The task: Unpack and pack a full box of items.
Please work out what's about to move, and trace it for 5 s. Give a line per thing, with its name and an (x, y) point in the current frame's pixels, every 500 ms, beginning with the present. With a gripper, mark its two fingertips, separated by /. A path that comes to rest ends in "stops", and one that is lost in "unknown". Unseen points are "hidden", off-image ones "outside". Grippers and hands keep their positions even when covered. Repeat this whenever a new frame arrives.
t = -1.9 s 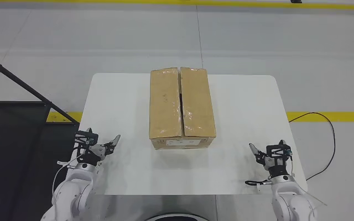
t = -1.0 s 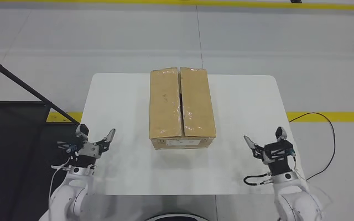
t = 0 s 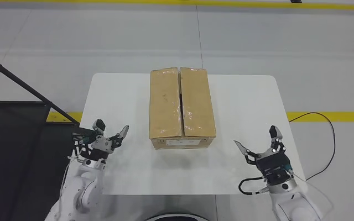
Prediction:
brown cardboard box: (182, 109) (183, 109) (184, 109) (187, 109) (187, 109) (188, 109) (189, 109) stops
robot's left gripper: (97, 120)/(129, 127) (125, 121)/(155, 135) (135, 124)/(165, 139) (145, 125)/(174, 143) (131, 124)/(160, 140) (141, 125)/(169, 143) (150, 125)/(178, 145) (162, 126)/(189, 148) (160, 126)/(187, 148) (110, 112)/(142, 124) (100, 112)/(132, 121)
robot's right gripper: (232, 142)/(274, 125) (232, 150)/(272, 132) (231, 152)/(269, 133) (222, 152)/(258, 129) (221, 152)/(257, 128) (221, 152)/(257, 128) (221, 152)/(257, 128) (221, 152)/(257, 128) (221, 152)/(257, 128) (215, 148)/(252, 126) (216, 147)/(251, 126)

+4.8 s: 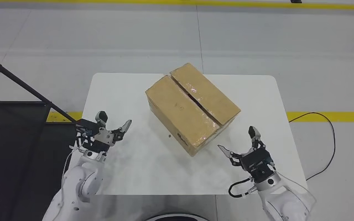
brown cardboard box: (191, 109) (191, 109) (191, 109) (192, 109) (193, 112) (194, 115) (196, 118) (197, 118) (199, 120) stops
robot's left gripper: (100, 112)/(132, 121) (97, 100)/(128, 105) (117, 78)/(146, 88) (129, 76)/(155, 90) (133, 81)/(156, 96) (133, 88)/(155, 106) (131, 96)/(154, 116) (135, 100)/(159, 120) (142, 107)/(163, 130) (146, 112)/(165, 137) (133, 108)/(156, 129)
robot's right gripper: (216, 147)/(252, 126) (213, 145)/(248, 125) (228, 140)/(263, 127) (236, 138)/(272, 129) (237, 138)/(273, 128) (235, 138)/(272, 128) (234, 139)/(270, 128) (233, 139)/(270, 128) (242, 135)/(280, 128) (252, 131)/(289, 128) (247, 113)/(282, 115)

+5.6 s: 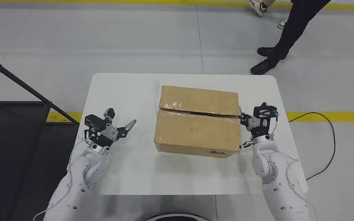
robot's left gripper: (109, 108)/(136, 122) (100, 107)/(130, 118) (117, 96)/(145, 110) (130, 87)/(156, 103) (124, 82)/(154, 94) (107, 90)/(140, 99) (94, 101)/(128, 111) (92, 110)/(125, 120) (93, 115)/(126, 127) (81, 115)/(119, 130) (72, 112)/(110, 124)
robot's right gripper: (232, 106)/(264, 104) (228, 105)/(260, 102) (256, 114)/(293, 115) (270, 125)/(309, 126) (266, 126)/(304, 125) (257, 125)/(294, 121) (247, 123)/(283, 117) (244, 122)/(279, 115) (235, 125)/(270, 113) (237, 124)/(267, 107) (240, 124)/(265, 106)

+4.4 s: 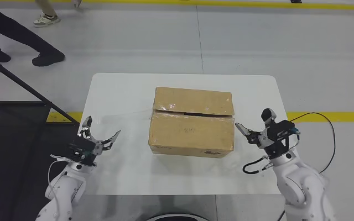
brown cardboard box: (191, 122) (191, 122) (191, 122) (192, 122) (192, 122) (191, 122) (191, 130) (191, 133) stops
robot's left gripper: (85, 116)/(122, 132) (71, 112)/(109, 124) (77, 108)/(113, 121) (79, 108)/(109, 119) (81, 107)/(111, 118) (101, 108)/(128, 131) (126, 121)/(149, 154) (132, 133)/(150, 167) stops
robot's right gripper: (234, 125)/(266, 109) (240, 124)/(265, 106) (238, 123)/(250, 111) (240, 123)/(237, 119) (244, 123)/(230, 119) (264, 149)/(230, 137) (227, 186)/(213, 165) (242, 163)/(220, 148) (252, 140)/(225, 134) (227, 120)/(215, 127) (224, 100)/(215, 114)

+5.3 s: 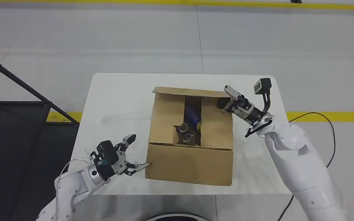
brown cardboard box: (191, 134) (192, 123) (191, 129) (191, 125) (191, 125) (190, 125) stops
robot's left gripper: (132, 132)/(151, 165) (132, 132)/(151, 165) (132, 132)/(151, 165) (127, 127)/(149, 159) (99, 119)/(130, 139) (100, 121)/(131, 141) (99, 122)/(131, 142) (66, 127)/(102, 140) (54, 130)/(92, 140) (52, 125)/(90, 136) (51, 103)/(92, 124)
robot's right gripper: (226, 86)/(219, 100) (232, 62)/(225, 79) (223, 60)/(222, 78) (227, 60)/(217, 76) (187, 94)/(190, 109) (173, 95)/(177, 111) (159, 83)/(160, 97) (121, 100)/(135, 106) (113, 105)/(130, 111) (119, 100)/(132, 107) (161, 107)/(159, 104)

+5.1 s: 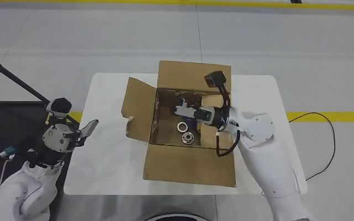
robot's left gripper: (58, 98)/(98, 123) (140, 88)/(169, 124) (187, 97)/(210, 135) (197, 101)/(221, 135) (206, 105)/(232, 125) (202, 110)/(227, 121) (196, 121)/(220, 123) (199, 123)/(221, 124) (203, 122)/(224, 121) (212, 115)/(235, 119) (230, 111)/(258, 117)
robot's right gripper: (176, 110)/(170, 104) (250, 123)/(233, 109) (278, 124)/(256, 115) (278, 124)/(256, 115) (278, 124)/(256, 115) (278, 124)/(256, 115) (278, 124)/(256, 115) (278, 124)/(256, 115) (278, 124)/(256, 115) (279, 123)/(257, 115) (310, 127)/(282, 116)

